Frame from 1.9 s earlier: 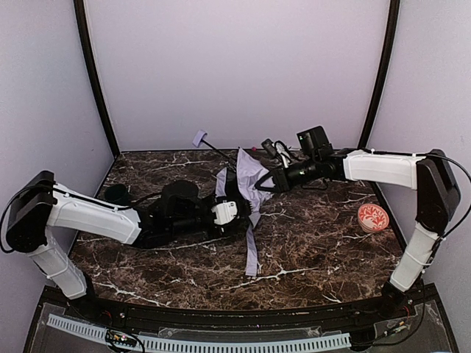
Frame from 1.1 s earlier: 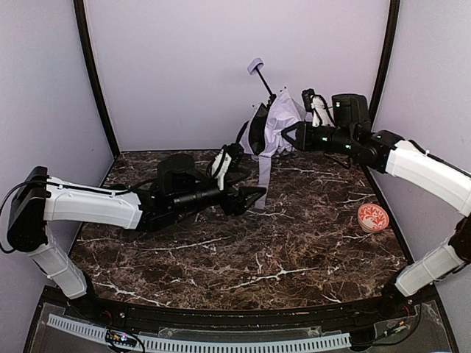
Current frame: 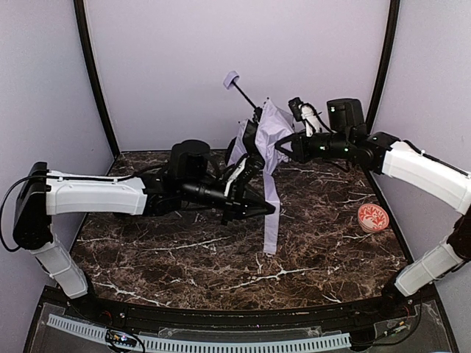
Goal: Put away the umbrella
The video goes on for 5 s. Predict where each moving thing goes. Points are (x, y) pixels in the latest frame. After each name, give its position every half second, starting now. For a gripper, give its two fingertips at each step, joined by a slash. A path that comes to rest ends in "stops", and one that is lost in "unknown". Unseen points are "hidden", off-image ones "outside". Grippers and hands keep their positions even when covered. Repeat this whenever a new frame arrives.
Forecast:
lavender folding umbrella: (261, 140) (233, 227) (230, 235) (230, 235) (230, 235) (230, 235) (231, 230) (231, 228) (231, 220) stops
robot's left gripper: (273, 208)/(273, 208) (263, 203)/(263, 203) (253, 192)/(253, 192) (252, 193)/(252, 194) (251, 192)/(251, 192) (230, 175)/(234, 192) (232, 180)/(236, 202) (245, 181)/(247, 191) (246, 163)/(246, 163) (233, 165)/(234, 165) (233, 176)/(234, 176)
robot's right gripper: (276, 146)/(282, 143) (254, 224)/(254, 219) (262, 224)/(266, 205) (266, 214)/(268, 195) (251, 219)/(251, 219) (254, 184)/(254, 184) (249, 143)/(249, 143) (239, 140)/(239, 140) (240, 132)/(241, 130) (247, 177)/(252, 171) (252, 242)/(251, 217)

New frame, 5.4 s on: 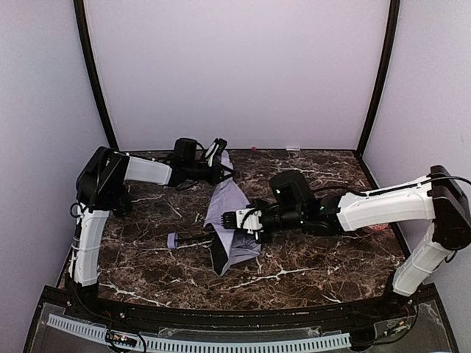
lavender folding umbrella: (228, 224) (229, 221) (230, 217) (230, 211) (230, 210) (230, 210) (230, 211) (230, 215) (230, 219) (230, 221) (231, 223)
robot's left gripper: (234, 174)/(234, 174) (233, 172)/(233, 172) (233, 168)/(233, 168) (230, 162)/(234, 164) (188, 147)/(206, 156) (231, 204)/(229, 236) (235, 217)/(231, 243) (235, 227)/(234, 240) (236, 237)/(235, 245) (237, 240)/(235, 248) (207, 207)/(212, 225)
robot's right gripper: (229, 229)/(229, 224) (230, 183)/(231, 183) (237, 203)/(237, 203) (241, 208)/(241, 208) (242, 210)/(242, 210) (242, 210)/(242, 210) (242, 210)/(243, 209) (273, 188)/(279, 186) (252, 246)/(252, 225) (245, 246)/(244, 237) (243, 244)/(244, 240)

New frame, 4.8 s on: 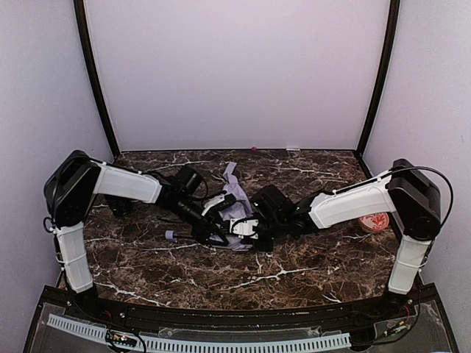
lavender folding umbrella: (230, 222) (233, 225) (235, 236) (237, 235) (238, 233) (235, 235) (234, 236) (234, 236) (233, 237) (235, 234) (235, 232)
robot's left gripper: (226, 230)/(226, 243) (217, 217)/(217, 243) (223, 239)/(217, 263) (226, 247)/(224, 256) (229, 252)/(228, 258) (225, 253)/(225, 259) (223, 247)/(224, 251) (225, 253)/(226, 257) (227, 255)/(226, 259) (216, 223)/(219, 239) (228, 226)/(230, 248)
robot's right gripper: (244, 243)/(244, 238) (242, 246)/(243, 244) (242, 257)/(242, 256) (251, 243)/(255, 240) (263, 254)/(265, 233) (257, 260)/(259, 234) (258, 260)/(257, 224) (258, 265)/(255, 232) (250, 261)/(248, 237) (251, 254)/(251, 243) (250, 253)/(251, 243)

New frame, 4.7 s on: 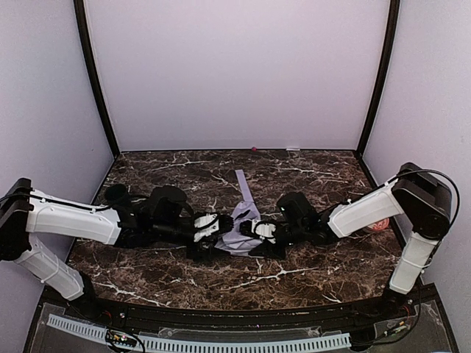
lavender folding umbrella: (235, 232) (235, 232) (235, 232) (235, 232) (235, 232) (235, 231) (236, 229) (235, 224) (233, 223) (235, 224) (237, 222)
robot's left gripper: (226, 229)/(228, 251) (230, 232)/(230, 233) (218, 217)/(219, 217) (208, 199)/(213, 212) (240, 232)/(236, 255) (242, 230)/(242, 237) (235, 215)/(235, 216) (241, 216)/(241, 216) (233, 222)/(233, 222) (237, 216)/(237, 216) (240, 204)/(241, 204)
robot's right gripper: (250, 253)/(251, 243) (250, 253)/(250, 243) (248, 251)/(248, 240) (252, 258)/(253, 238) (251, 256)/(253, 237) (251, 255)/(253, 239) (250, 253)/(251, 237) (257, 251)/(260, 232) (257, 202)/(265, 192) (236, 207)/(238, 206) (238, 215)/(239, 214)

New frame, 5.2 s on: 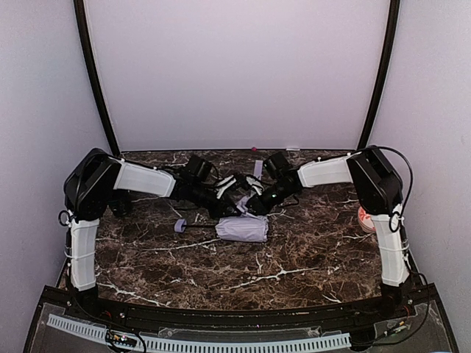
lavender folding umbrella: (237, 221) (236, 220) (235, 221) (233, 220) (231, 228) (234, 231) (236, 235) (237, 239) (238, 247) (235, 247) (230, 244)
robot's left gripper: (239, 213)/(239, 213) (236, 216)/(236, 216) (235, 218)/(235, 218) (228, 214)/(232, 217) (212, 194)/(215, 215) (222, 238)/(217, 262) (230, 238)/(228, 252) (236, 241)/(235, 251) (237, 254)/(236, 260) (233, 252)/(233, 260) (205, 228)/(207, 243)
robot's right gripper: (241, 217)/(243, 215) (258, 192)/(265, 184) (244, 242)/(245, 215) (245, 235)/(245, 225) (240, 247)/(241, 240) (237, 257)/(238, 253) (242, 253)/(245, 247) (270, 226)/(277, 213) (255, 267)/(255, 240) (251, 262)/(251, 252) (241, 259)/(242, 250)

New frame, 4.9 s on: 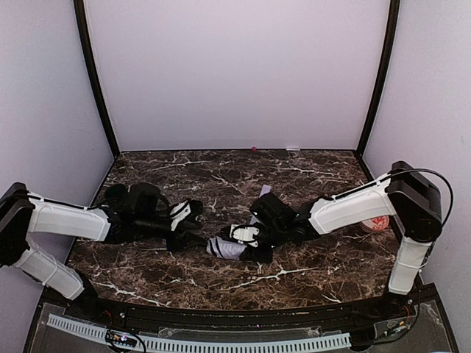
lavender folding umbrella: (230, 243) (230, 247) (227, 249) (219, 236) (224, 195) (222, 185) (220, 178) (216, 191) (231, 214) (243, 229) (242, 249)
robot's left gripper: (203, 227)/(206, 242) (219, 240)/(216, 268) (222, 252)/(221, 259) (219, 238)/(220, 246) (220, 193)/(221, 201) (217, 183)/(219, 192) (215, 179)/(217, 188) (208, 186)/(213, 192) (232, 210)/(234, 218) (244, 229)/(243, 238) (246, 256)/(242, 259)
robot's right gripper: (243, 259)/(245, 250) (231, 263)/(232, 257) (235, 263)/(236, 258) (252, 237)/(261, 221) (279, 169)/(293, 146) (262, 216)/(267, 191) (254, 231)/(255, 223) (243, 215)/(243, 215) (239, 158)/(239, 158) (240, 172)/(241, 172) (265, 217)/(271, 213)

